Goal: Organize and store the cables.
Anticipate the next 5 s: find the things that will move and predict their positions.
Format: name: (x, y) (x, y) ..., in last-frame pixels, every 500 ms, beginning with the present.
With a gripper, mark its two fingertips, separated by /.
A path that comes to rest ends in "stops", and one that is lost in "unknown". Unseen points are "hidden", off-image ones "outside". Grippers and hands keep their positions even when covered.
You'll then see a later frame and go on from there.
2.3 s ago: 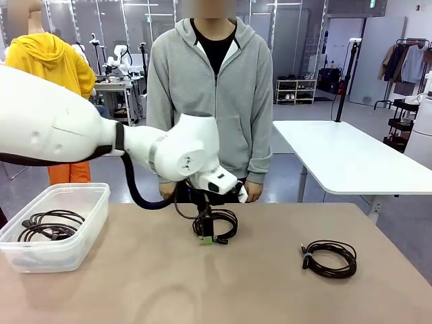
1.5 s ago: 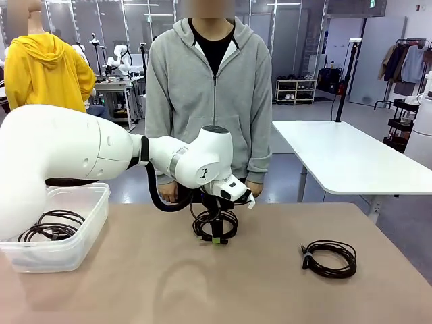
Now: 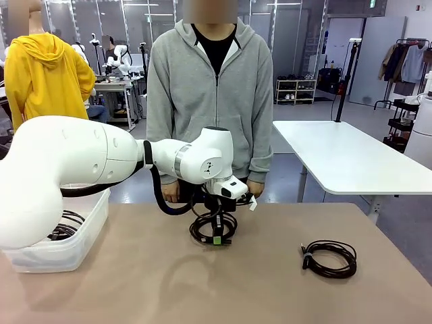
coiled black cable: (213, 228) (217, 206) (216, 191) (197, 179) (149, 155) (93, 169) (76, 177) (73, 194) (70, 202) (66, 206) (64, 217)
robot's left gripper: (217, 242)/(217, 239) (218, 211)/(218, 208) (215, 205)/(216, 202) (209, 201)/(210, 198) (140, 161)/(142, 158) (77, 181)/(80, 178) (61, 193)/(64, 190) (61, 207)/(63, 204) (57, 213)/(60, 210) (51, 218)/(54, 215) (43, 226)/(57, 211)

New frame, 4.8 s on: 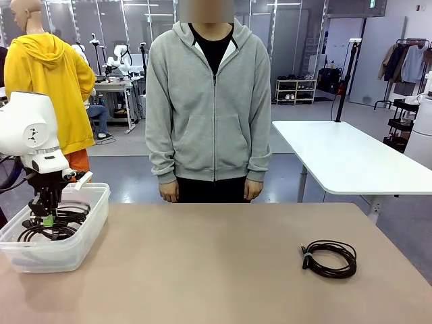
robot's left gripper: (45, 226)/(55, 216) (44, 222)/(56, 209) (41, 221)/(56, 205) (41, 222)/(57, 205) (41, 222)/(57, 205) (42, 221)/(57, 205) (28, 191)/(32, 176) outside outside stops

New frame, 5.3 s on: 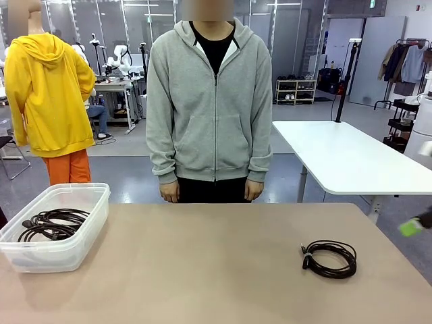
robot's right gripper: (416, 222)/(404, 231) (371, 221)/(349, 227) (344, 239)/(317, 241) (331, 243)/(303, 245) (331, 244)/(303, 245) (330, 251)/(301, 250) (325, 256)/(297, 254) (325, 257)/(296, 255) (309, 261)/(308, 261) (312, 259)/(304, 259) (312, 256)/(307, 256)

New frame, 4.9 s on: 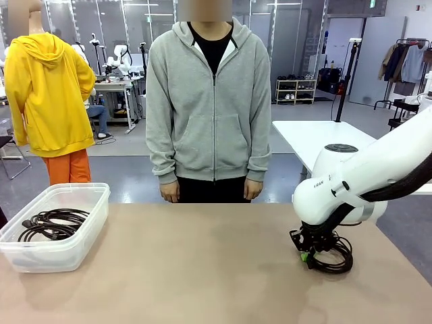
coiled black cable with grey tie: (329, 254) (334, 244) (338, 233) (306, 224) (231, 219) (192, 232) (194, 247) stops
robot's left gripper: outside outside outside outside outside outside outside outside outside (46, 211)/(48, 198) (111, 239)/(103, 223)
robot's right gripper: (311, 258)/(306, 258) (318, 234)/(312, 235) (320, 233)/(314, 233) (312, 232)/(306, 233) (208, 224)/(203, 225) (176, 238)/(170, 240) (186, 248)/(166, 253) (187, 241)/(162, 247) (198, 226)/(170, 233) (245, 192)/(224, 197) (321, 217)/(305, 229)

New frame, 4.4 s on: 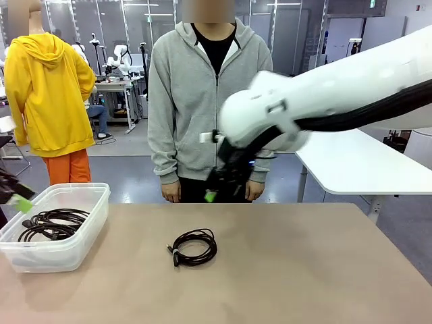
robot's left gripper: (31, 210)/(34, 197) (101, 230)/(94, 215) (131, 258)/(120, 240) (125, 252)/(114, 235) (161, 243)/(139, 235) (184, 246)/(157, 238) (184, 246)/(156, 236) (175, 246)/(146, 239) (184, 246)/(154, 243) (189, 248)/(159, 247) (185, 251)/(160, 251)
robot's right gripper: (233, 193)/(211, 198) (308, 214)/(291, 223) (333, 202)/(317, 218) (333, 205)/(318, 221) (389, 186)/(387, 208) (420, 196)/(418, 216) stops

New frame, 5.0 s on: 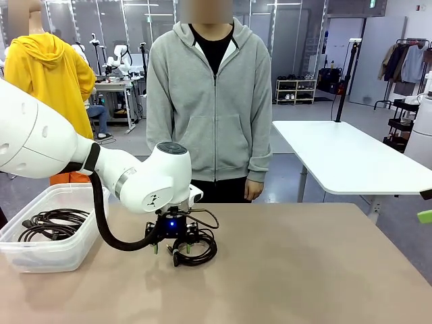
coiled black cable with grey tie: (194, 247) (194, 247) (194, 246) (193, 231) (193, 224) (188, 217) (143, 172) (69, 178) (59, 189) (60, 196) (60, 212)
robot's left gripper: (185, 251)/(160, 251) (183, 250)/(164, 251) (177, 250)/(173, 251) (175, 232)/(171, 233) (174, 221)/(169, 220) (169, 216)/(164, 216) (127, 176)/(122, 176) (50, 181)/(45, 181) (38, 192)/(33, 192) (39, 196)/(34, 196) (47, 215)/(35, 215)

